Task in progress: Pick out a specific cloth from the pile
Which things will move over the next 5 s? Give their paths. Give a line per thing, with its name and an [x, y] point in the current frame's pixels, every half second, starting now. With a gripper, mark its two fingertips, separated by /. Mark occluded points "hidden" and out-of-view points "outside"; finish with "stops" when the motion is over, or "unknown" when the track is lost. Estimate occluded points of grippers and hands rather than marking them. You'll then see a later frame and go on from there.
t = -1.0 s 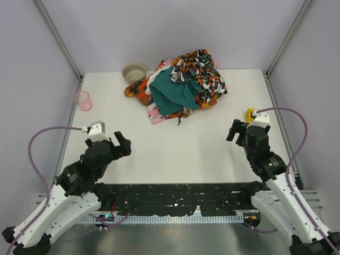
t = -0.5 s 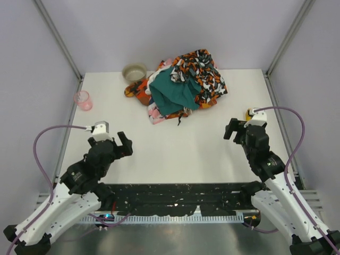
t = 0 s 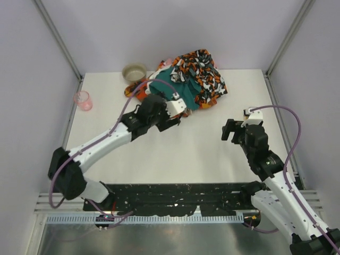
turquoise cloth: hidden hidden hidden hidden hidden [189, 89] [189, 89] [189, 89] [189, 86] [191, 74] [212, 92]
dark teal cloth: [173, 91] [173, 90] [173, 87] [173, 82] [170, 67] [169, 64] [169, 65] [170, 65] [171, 67] [171, 72] [174, 74]
black, orange and white camouflage cloth: [203, 76] [203, 76] [203, 74] [202, 70] [203, 61] [201, 63] [202, 63] [203, 63] [204, 66] [210, 76] [213, 76]
pink patterned cloth: [160, 109] [160, 108] [160, 107] [159, 102] [160, 97] [164, 104] [164, 104] [164, 104] [164, 104] [162, 107] [162, 107]
left gripper: [178, 122]/[171, 115] [192, 123]/[189, 113] [193, 117]/[190, 106] [197, 103]/[192, 94] [191, 80]/[185, 73] [183, 65]/[177, 58] [184, 66]/[177, 59] [185, 67]/[178, 60] [186, 71]/[179, 63] [188, 79]/[182, 71] [191, 89]/[184, 80]
right gripper: [224, 140]/[234, 143] [223, 140]/[234, 143] [225, 140]/[235, 143] [228, 140]/[238, 143] [223, 136]/[233, 139] [197, 113]/[208, 115] [183, 94]/[192, 96] [187, 95]/[191, 96] [191, 84]/[193, 86] [194, 41]/[196, 43] [243, 42]/[244, 45]

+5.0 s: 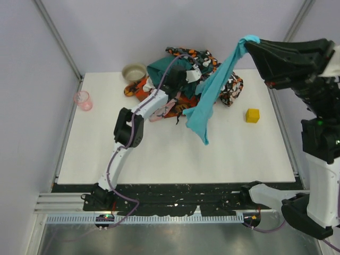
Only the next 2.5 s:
turquoise cloth: [212, 93] [225, 154] [199, 123] [192, 130] stops
left gripper: [191, 89]/[184, 80] [189, 92]/[182, 84] [171, 94]/[161, 91] [145, 124]/[136, 127] [134, 135]/[125, 139] [117, 138]/[109, 144]
right gripper: [245, 42]/[246, 45] [229, 26]/[230, 29] [211, 47]/[213, 49] [196, 103]/[198, 106] [198, 141]/[207, 146] [231, 140]/[240, 146]

